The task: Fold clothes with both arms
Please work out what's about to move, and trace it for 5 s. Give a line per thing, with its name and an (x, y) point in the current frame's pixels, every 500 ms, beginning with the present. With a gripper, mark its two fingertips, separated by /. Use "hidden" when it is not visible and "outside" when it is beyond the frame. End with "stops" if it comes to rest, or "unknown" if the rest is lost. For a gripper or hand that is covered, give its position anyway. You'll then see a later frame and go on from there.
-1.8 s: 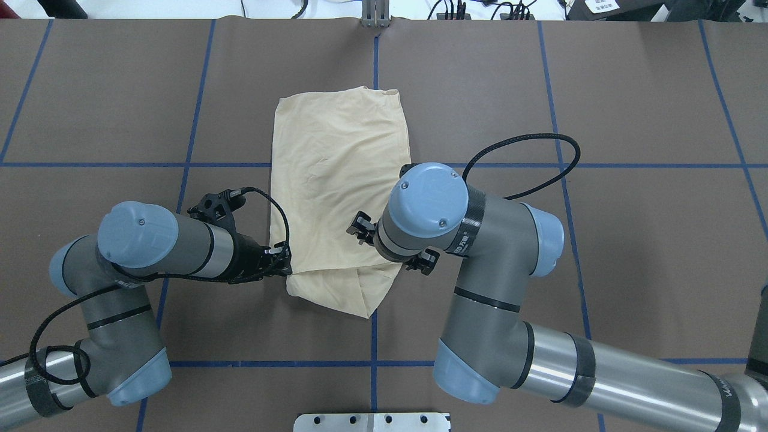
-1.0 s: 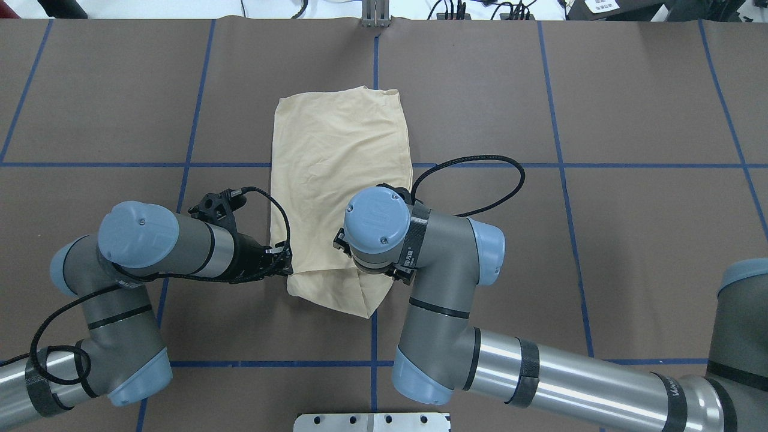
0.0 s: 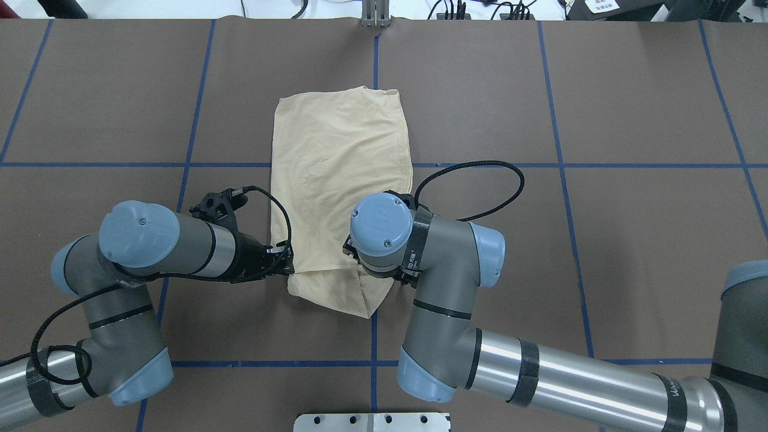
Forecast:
cream cloth garment: (342, 194) (341, 194) (341, 194) (349, 201) (356, 224) (356, 249) (354, 240) (352, 225) (350, 212) (348, 200) (348, 200)
robot's left gripper: (290, 269)/(292, 268) (290, 269)/(292, 268) (290, 267)/(292, 266) (293, 269)/(295, 268) (308, 298)/(310, 298) (322, 348)/(324, 347) (317, 329)/(320, 328) (308, 257)/(310, 256) (302, 185)/(304, 184) (293, 165)/(295, 164) (286, 168)/(288, 168)
robot's right gripper: (364, 260)/(403, 279) (371, 265)/(391, 274) (375, 268)/(378, 269) (393, 275)/(395, 277) (399, 296)/(402, 297) (403, 317)/(405, 319) (399, 283)/(401, 284) (386, 208)/(388, 209) (375, 158)/(377, 160) (376, 148)/(378, 150) (369, 144)/(371, 146)

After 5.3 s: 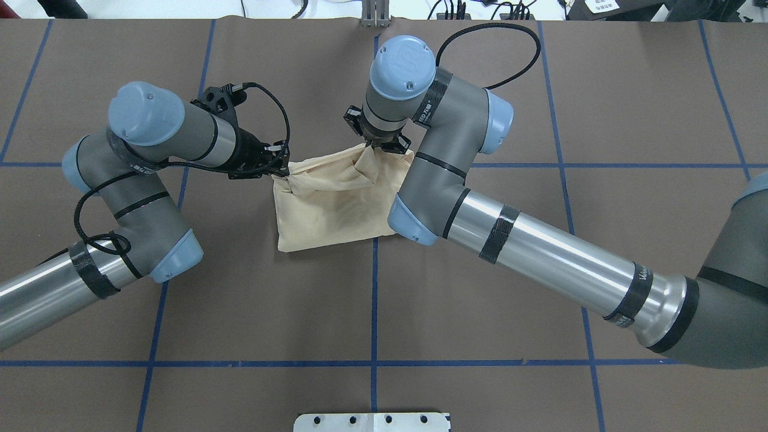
robot's left gripper: (284, 172)/(286, 171) (288, 172)/(290, 172) (286, 174)/(295, 170) (252, 157)/(289, 141) (209, 139)/(247, 125) (159, 129)/(198, 120) (150, 128)/(190, 119) (150, 129)/(189, 120) (150, 130)/(189, 121) (148, 128)/(188, 119) (121, 106)/(162, 101)
robot's right gripper: (370, 144)/(372, 145) (367, 143)/(369, 144) (366, 141)/(375, 147) (365, 122)/(399, 140) (345, 134)/(386, 150) (331, 189)/(375, 190) (330, 198)/(372, 189) (324, 175)/(365, 166) (315, 126)/(356, 119) (299, 90)/(342, 84) (341, 73)/(386, 69)

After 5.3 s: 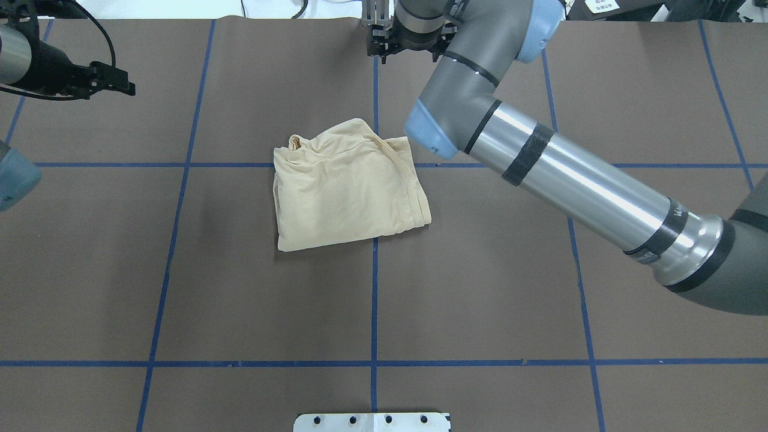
robot's left gripper: (85, 91)/(128, 88) (12, 53)/(59, 56) outside/(9, 55) outside outside outside outside outside outside outside outside
robot's right gripper: (389, 59)/(435, 57) (489, 63)/(534, 56) (570, 94)/(615, 87) (626, 95)/(673, 89) (722, 90)/outside outside outside outside outside outside outside

